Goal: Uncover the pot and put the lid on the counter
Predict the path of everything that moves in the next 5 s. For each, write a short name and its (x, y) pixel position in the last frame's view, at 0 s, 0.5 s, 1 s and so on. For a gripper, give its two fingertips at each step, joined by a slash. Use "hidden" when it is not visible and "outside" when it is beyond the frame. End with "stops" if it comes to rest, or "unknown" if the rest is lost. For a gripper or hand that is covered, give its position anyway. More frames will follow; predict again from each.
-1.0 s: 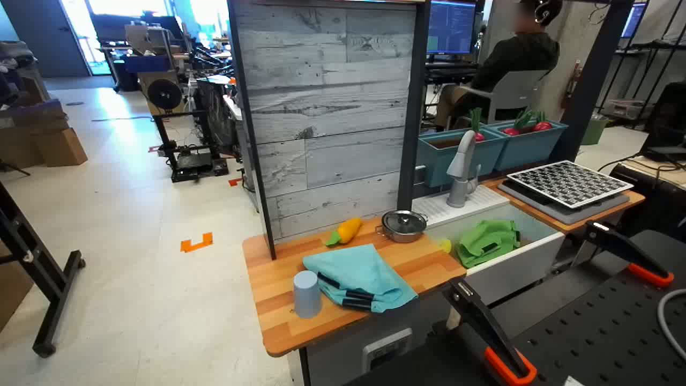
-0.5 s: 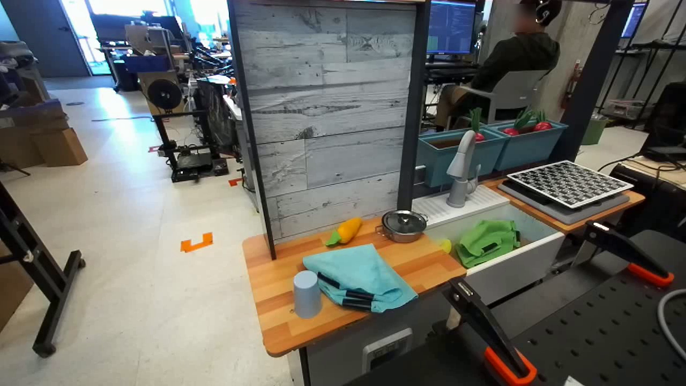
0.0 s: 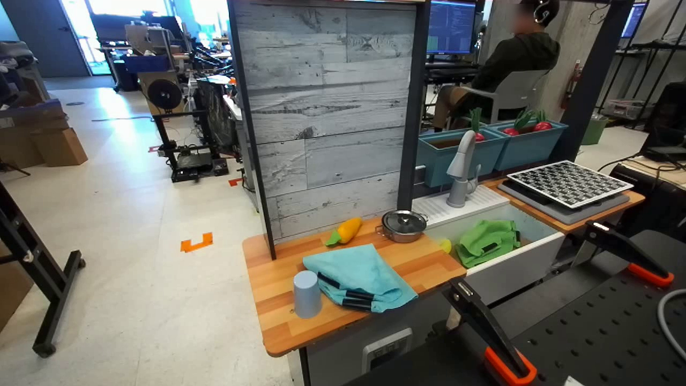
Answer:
gripper: outside (629, 21)/outside (537, 133)/(466, 115) (477, 175)/(426, 158) (440, 202)/(403, 185) (429, 216)/(398, 199) (417, 224)/(393, 210) (413, 226)/(383, 208) (402, 225)/(386, 215) (396, 220)/(389, 216) (401, 220)/(393, 216)

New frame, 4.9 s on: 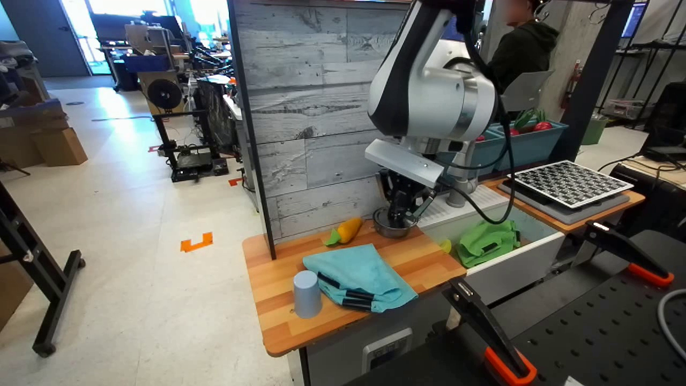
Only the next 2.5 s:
round metal lid: (398, 218) (414, 231) (424, 252) stops
gripper: (400, 220)/(391, 216) (418, 233)/(408, 230) (428, 254)/(417, 251) (422, 257)/(412, 254) (429, 256)/(402, 247) (437, 256)/(396, 244)

